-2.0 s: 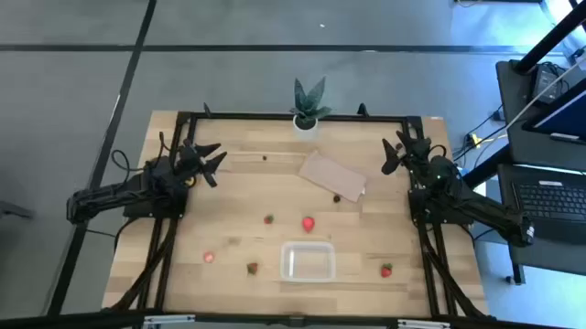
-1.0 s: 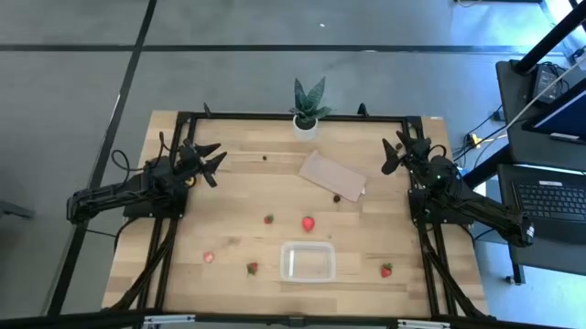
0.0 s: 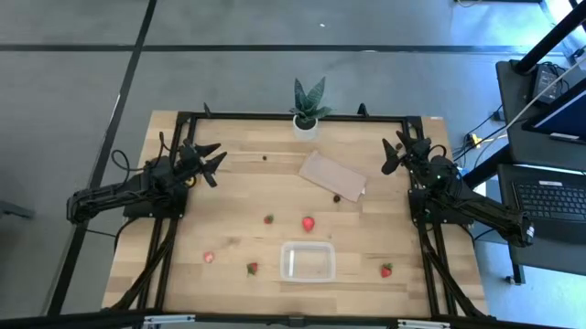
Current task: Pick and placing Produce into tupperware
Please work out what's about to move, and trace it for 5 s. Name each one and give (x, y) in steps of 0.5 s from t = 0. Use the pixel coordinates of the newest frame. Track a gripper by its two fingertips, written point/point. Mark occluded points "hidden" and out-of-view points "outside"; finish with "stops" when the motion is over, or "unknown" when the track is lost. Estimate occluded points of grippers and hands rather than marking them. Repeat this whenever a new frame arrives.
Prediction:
robot's right gripper: (383, 139)/(396, 132) (383, 139)/(396, 132) (383, 139)/(396, 133) (383, 139)/(394, 133) (395, 115)/(409, 106) (398, 99)/(415, 94) (391, 124)/(406, 120) (394, 153)/(409, 153) (393, 144)/(408, 147) stops

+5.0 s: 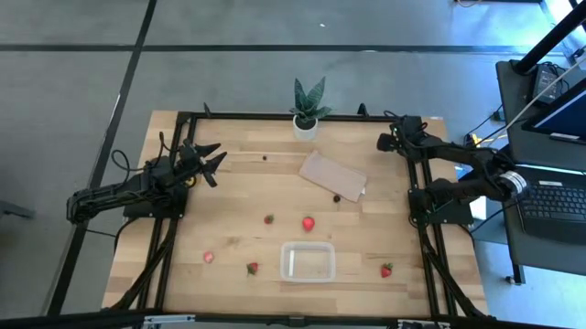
robot's right gripper: (392, 144)/(404, 147) (391, 144)/(403, 147) (392, 145)/(402, 147) (393, 145)/(400, 147) (392, 146)/(398, 147) (392, 147)/(397, 147) (393, 141)/(398, 142) (365, 142)/(369, 139) (331, 170)/(333, 165) (319, 229)/(320, 223) (321, 263)/(321, 257)

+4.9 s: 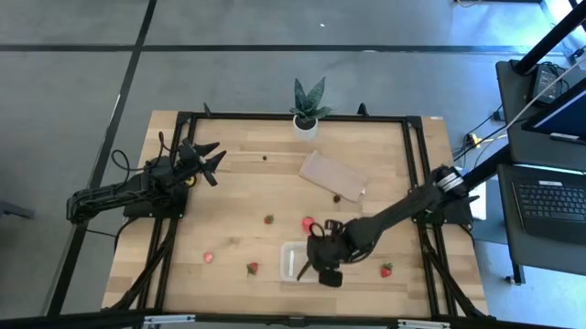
robot's right gripper: (321, 261)/(322, 255) (321, 265)/(322, 256) (322, 265)/(324, 255) (328, 245)/(330, 230) (354, 245)/(362, 230) (389, 262)/(403, 255) (388, 271)/(402, 263) (381, 272)/(399, 266) (379, 272)/(396, 268) (385, 274)/(402, 271) (388, 268)/(405, 264)

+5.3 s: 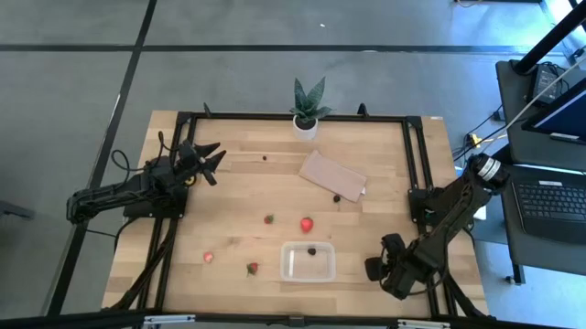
robot's right gripper: (379, 270)/(394, 267) (378, 273)/(394, 270) (379, 274)/(392, 271) (381, 274)/(389, 273) (346, 263)/(352, 258) (317, 255)/(321, 247) (319, 263)/(321, 254) (318, 265)/(322, 253) (324, 243)/(331, 228) (328, 189)/(339, 177) (330, 196)/(341, 185)

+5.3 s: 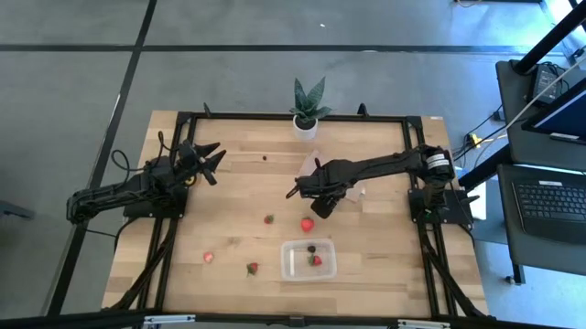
robot's right gripper: (331, 200)/(340, 189) (343, 198)/(351, 191) (338, 197)/(345, 190) (331, 198)/(342, 189) (330, 205)/(343, 196) (328, 206)/(342, 197) (328, 209)/(341, 199) (327, 209)/(337, 201) (329, 207)/(335, 203) (332, 204)/(333, 204) (330, 203)/(330, 203)

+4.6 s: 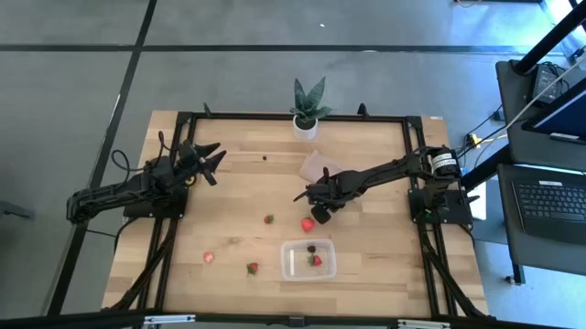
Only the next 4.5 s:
robot's right gripper: (332, 204)/(333, 204) (328, 201)/(328, 201) (314, 216)/(314, 216) (317, 264)/(317, 264) (318, 265)/(318, 265) (318, 266)/(318, 264) (313, 270)/(319, 255) (295, 250)/(301, 231) (296, 215)/(311, 202) (301, 224)/(312, 208)

